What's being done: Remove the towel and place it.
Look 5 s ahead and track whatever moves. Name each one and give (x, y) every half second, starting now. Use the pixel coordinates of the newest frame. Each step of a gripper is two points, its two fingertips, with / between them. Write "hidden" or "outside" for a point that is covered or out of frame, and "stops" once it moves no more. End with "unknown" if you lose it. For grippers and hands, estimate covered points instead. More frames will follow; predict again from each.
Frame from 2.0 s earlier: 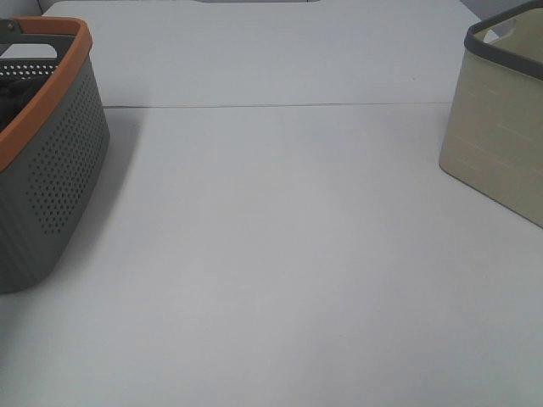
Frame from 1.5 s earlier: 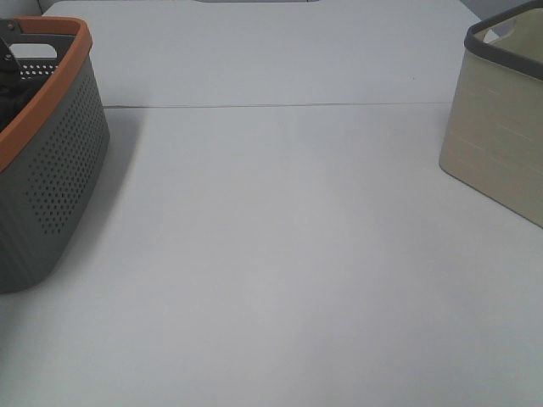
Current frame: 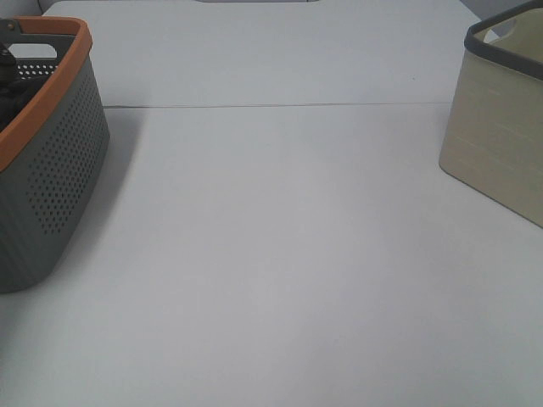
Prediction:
dark navy towel: (12, 102) (12, 83) (27, 53) (55, 49) (86, 49) (131, 59) (193, 79) (222, 87) (225, 85) (232, 85) (233, 85)
right gripper: outside outside outside outside outside outside outside (459, 144)/(458, 125) (383, 110)/(385, 94) (270, 106)/(281, 92) (207, 107)/(230, 94)

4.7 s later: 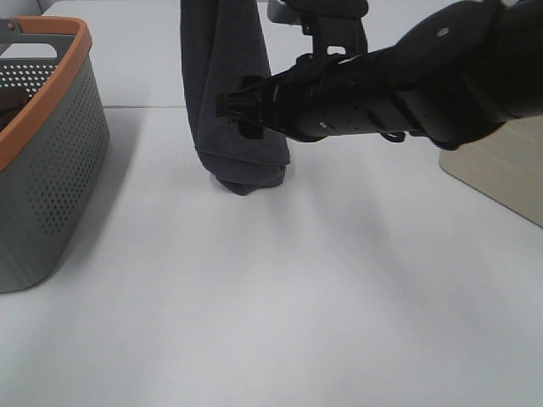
dark navy towel: (232, 85) (234, 85) (237, 85) (245, 85) (249, 85) (249, 85) (243, 85) (245, 85) (246, 85) (240, 85) (239, 85)
right gripper: (222, 109)/(241, 93) (195, 107)/(223, 96) (188, 117)/(227, 109) (202, 110)/(240, 110) (207, 114)/(249, 112) (213, 126)/(257, 120) (209, 135)/(255, 124) (214, 140)/(257, 125) (218, 141)/(256, 127) (214, 148)/(249, 135) (219, 148)/(247, 141)

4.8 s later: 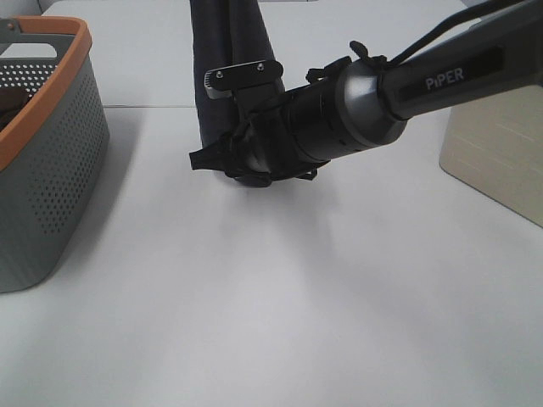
dark navy towel: (239, 85) (238, 85) (236, 85) (233, 85) (226, 86) (219, 86) (265, 102) (286, 91) (277, 78) (284, 86) (294, 97)
right gripper: (217, 151)/(249, 141) (222, 145)/(243, 141) (223, 137)/(237, 134) (224, 129)/(231, 128) (238, 106)/(243, 104) (256, 87)/(260, 84) (365, 113)/(369, 115) (405, 82)/(410, 84) outside outside outside

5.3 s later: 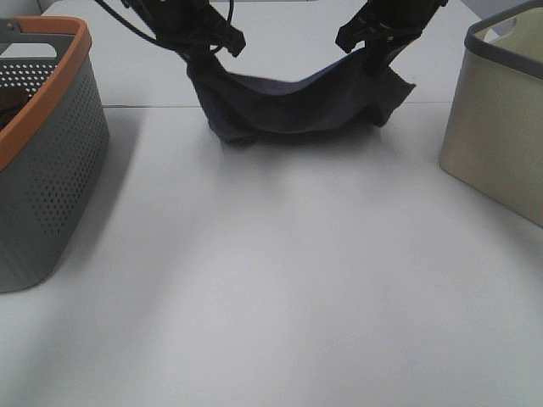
dark navy towel: (299, 103) (302, 159) (302, 184) (309, 207) (304, 220) (298, 226) stops
left gripper: (196, 72)/(200, 73) (187, 165)/(192, 166) (178, 216)/(183, 218) (184, 242)/(189, 243) (171, 259)/(177, 260) (153, 261)/(176, 272) (143, 221)/(193, 240) (141, 187)/(201, 205) outside outside outside
right gripper: (368, 73)/(372, 74) (392, 179)/(397, 179) (412, 249)/(418, 249) (425, 286)/(431, 286) (414, 278)/(445, 269) (409, 242)/(460, 229) (431, 165)/(493, 157) (450, 114)/(518, 109) outside outside outside

